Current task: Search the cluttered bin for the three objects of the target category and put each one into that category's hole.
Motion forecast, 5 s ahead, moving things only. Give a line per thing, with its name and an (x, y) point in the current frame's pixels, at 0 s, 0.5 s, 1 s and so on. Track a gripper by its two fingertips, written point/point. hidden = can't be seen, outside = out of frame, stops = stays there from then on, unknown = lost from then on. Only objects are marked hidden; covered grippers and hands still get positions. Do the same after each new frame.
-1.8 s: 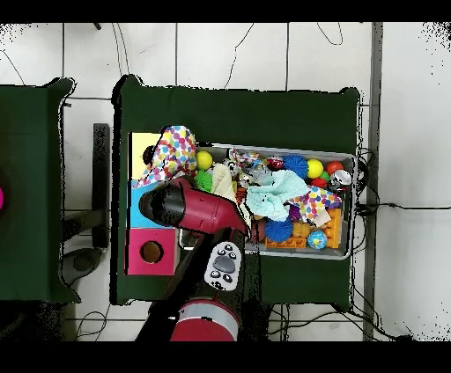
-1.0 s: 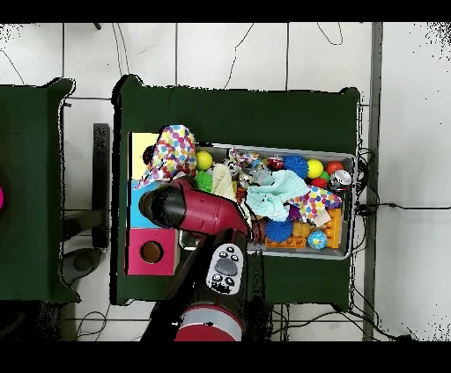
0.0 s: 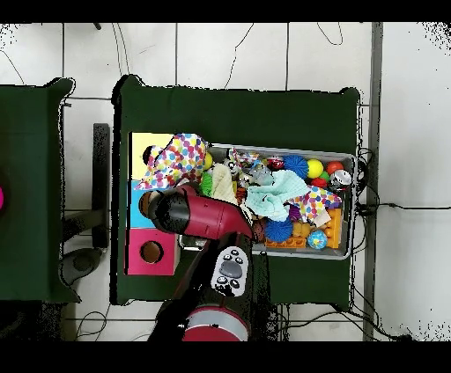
gripper: (200, 187)/(200, 187) (195, 182)/(205, 191) (195, 182)/(205, 191) (195, 196)/(205, 205) (196, 225)/(206, 235) (197, 200)/(208, 212) (198, 168)/(210, 181) (181, 169)/(195, 181) (170, 183)/(183, 192) (182, 195)/(182, 195) (187, 194)/(187, 194)

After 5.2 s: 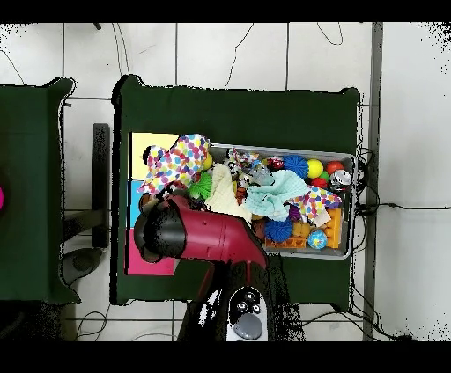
polka-dot cloth: (177, 164) (177, 164) (177, 164) (177, 164) (177, 164) (177, 164) (177, 164) (177, 164) (177, 164) (176, 159) (174, 155)
gripper: (189, 191)/(189, 191) (190, 186)/(190, 186) (190, 183)/(190, 183) (188, 180)/(188, 180) (183, 173)/(183, 173) (180, 164)/(180, 164) (179, 156)/(179, 156) (181, 157)/(181, 157) (183, 162)/(183, 162) (175, 160)/(175, 160) (155, 153)/(155, 153)

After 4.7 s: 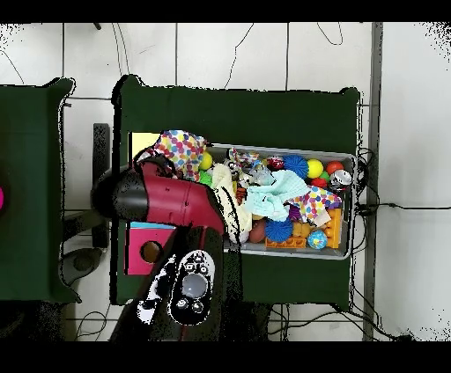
polka-dot cloth: (176, 157) (173, 153) (172, 150) (179, 147) (183, 144) (181, 143) (174, 143) (169, 145) (166, 148) stops
gripper: (165, 157)/(165, 157) (152, 151)/(152, 151) (157, 152)/(157, 152) (172, 154)/(172, 154) (175, 147)/(175, 147) (173, 145)/(173, 145) (164, 145)/(164, 145) (147, 157)/(147, 157) (146, 161)/(146, 161) stops

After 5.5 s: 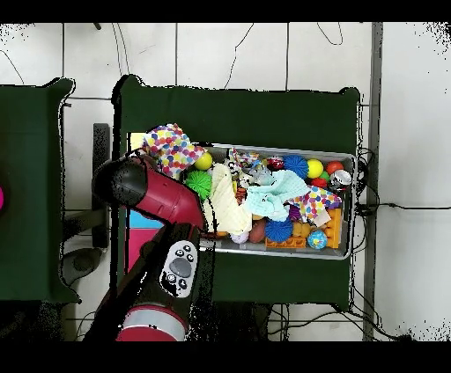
gripper: (150, 162)/(150, 162) (153, 162)/(153, 162) (153, 162)/(153, 162) (154, 162)/(154, 162) (158, 158)/(158, 158) (163, 154)/(163, 154) stops

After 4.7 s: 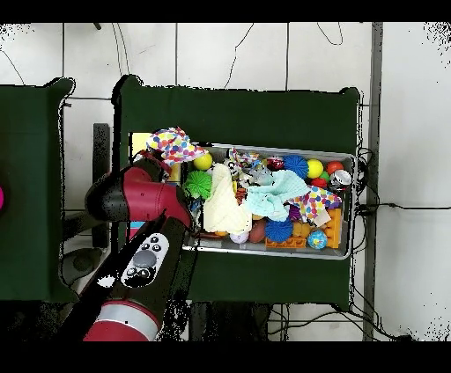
polka-dot cloth: (174, 147) (175, 147) (175, 147) (175, 147) (175, 147) (175, 147) (174, 147) (174, 148) (173, 148) (171, 151) (168, 156)
gripper: (163, 153)/(163, 153) (162, 152)/(163, 153) (162, 152)/(163, 153) (162, 153)/(162, 153) (162, 153)/(162, 153) (162, 154)/(162, 154) (162, 155)/(162, 155) (161, 156)/(161, 156) (159, 160)/(159, 160) (157, 164)/(157, 164) (157, 183)/(157, 183)

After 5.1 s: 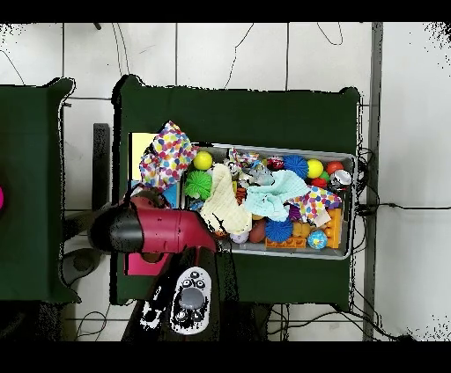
polka-dot cloth: (167, 157) (166, 164) (169, 179) (169, 173) stops
gripper: (158, 191)/(158, 191) (161, 209)/(161, 209) (164, 207)/(164, 207) (162, 194)/(167, 196) (159, 192)/(171, 198) (159, 192)/(171, 199) (157, 197)/(169, 204) (152, 200)/(164, 208) (152, 199)/(165, 208) (157, 187)/(170, 196) (158, 169)/(172, 177)

